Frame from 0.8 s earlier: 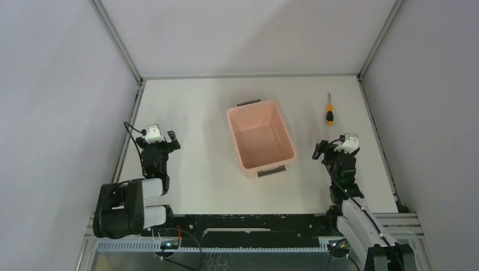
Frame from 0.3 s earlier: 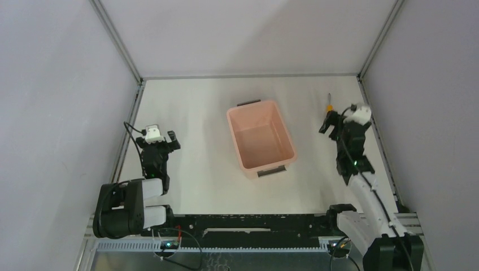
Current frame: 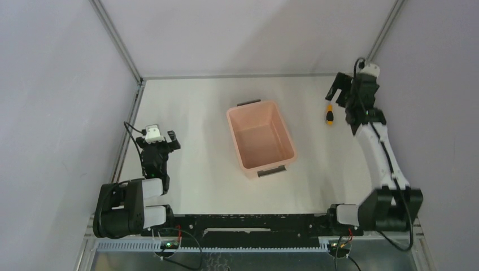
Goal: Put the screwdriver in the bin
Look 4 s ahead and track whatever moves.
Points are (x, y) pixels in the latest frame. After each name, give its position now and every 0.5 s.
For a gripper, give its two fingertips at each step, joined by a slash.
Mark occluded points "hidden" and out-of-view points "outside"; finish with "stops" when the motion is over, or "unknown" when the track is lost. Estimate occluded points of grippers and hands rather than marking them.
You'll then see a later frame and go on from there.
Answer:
yellow and black screwdriver: (329, 111) (329, 111) (333, 108) (336, 103) (309, 101) (269, 128) (262, 143) (254, 153) (251, 153)
right gripper: (327, 100)/(340, 105) (320, 111)/(338, 116) (324, 114)/(339, 117) (332, 111)/(339, 112) (306, 110)/(314, 110) (266, 136)/(274, 135) (257, 155)/(266, 155) (250, 156)/(265, 155) (248, 144)/(265, 144)

